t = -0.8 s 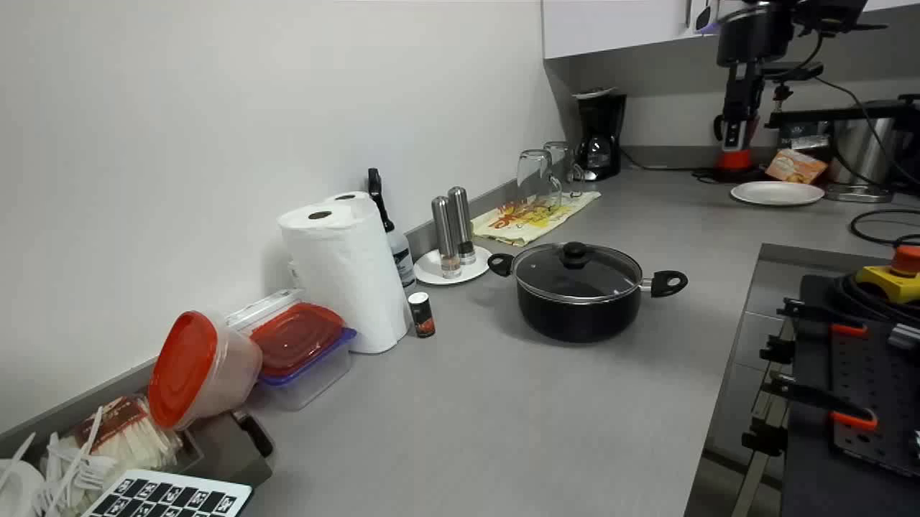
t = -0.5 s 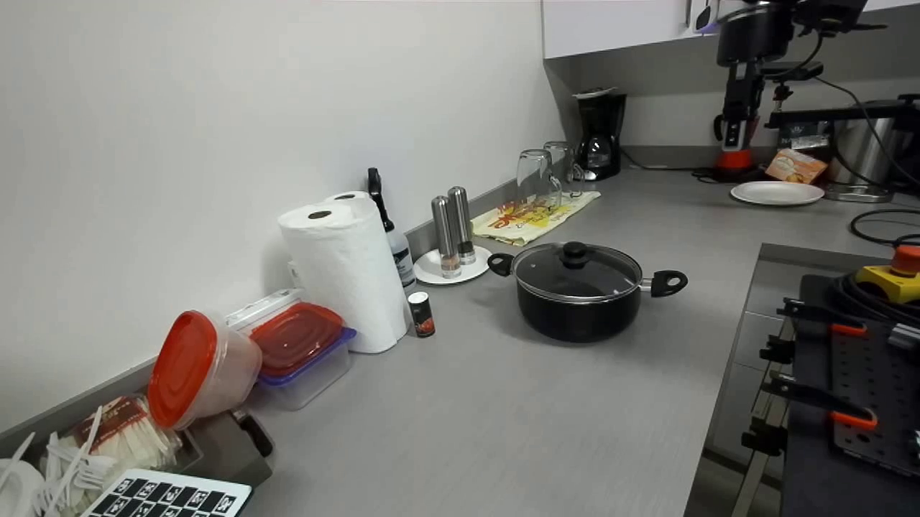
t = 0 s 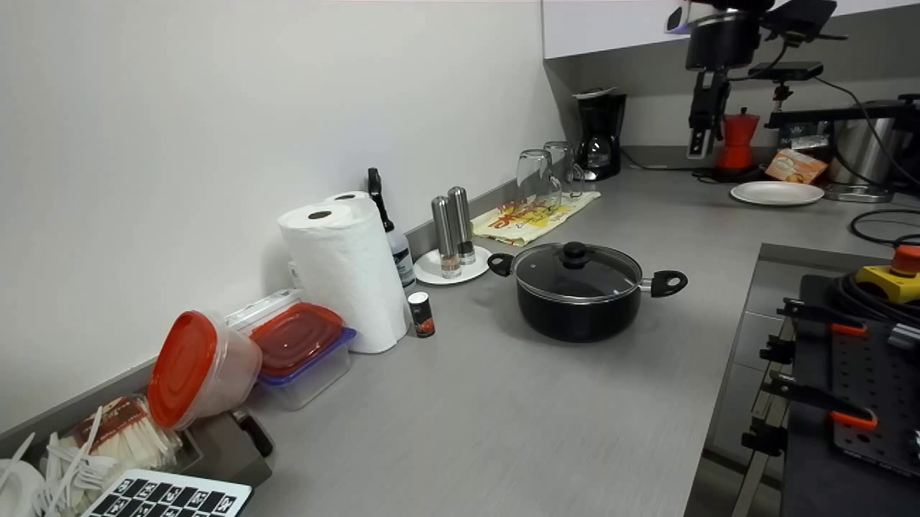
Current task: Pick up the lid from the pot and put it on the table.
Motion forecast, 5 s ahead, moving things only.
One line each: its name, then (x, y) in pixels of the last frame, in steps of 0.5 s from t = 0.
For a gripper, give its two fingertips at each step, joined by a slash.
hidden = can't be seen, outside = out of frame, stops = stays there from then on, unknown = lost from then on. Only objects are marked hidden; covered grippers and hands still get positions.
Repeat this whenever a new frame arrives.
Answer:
gripper: (702, 154)/(695, 160) (622, 179)/(609, 192) (578, 188)/(559, 204) (570, 199)/(550, 216) (587, 225)/(568, 244) (592, 226)/(573, 245) (592, 231)/(573, 250) (591, 238)/(570, 257) (589, 241)/(569, 260) stops

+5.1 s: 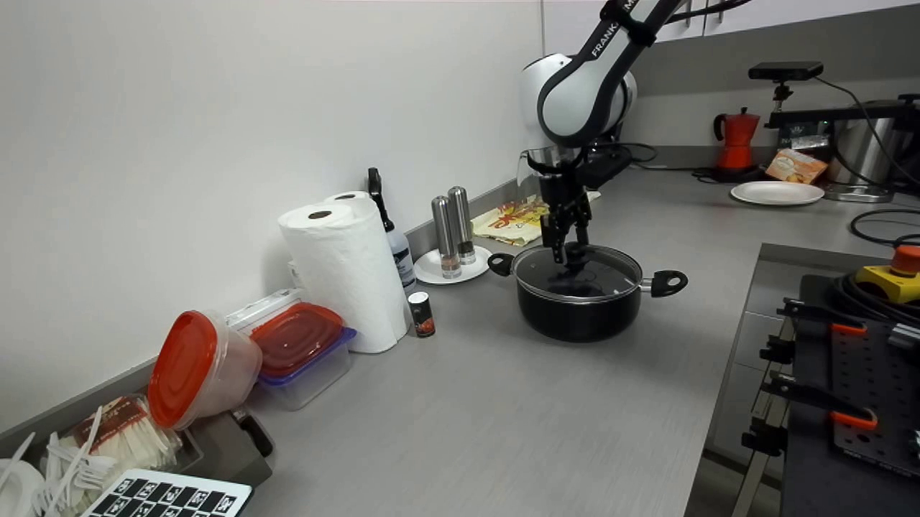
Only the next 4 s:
glass lid with black knob: (578, 271) (574, 273) (574, 272) (566, 277) (555, 293) (575, 397) (549, 449) (524, 471) (502, 477)
gripper: (583, 246)/(563, 265) (578, 251)/(566, 262) (576, 250)/(565, 260) (568, 253)/(558, 264) (556, 259)/(551, 273) (565, 342)/(574, 369) (546, 407)/(561, 445) (509, 432)/(520, 468) (494, 441)/(502, 475)

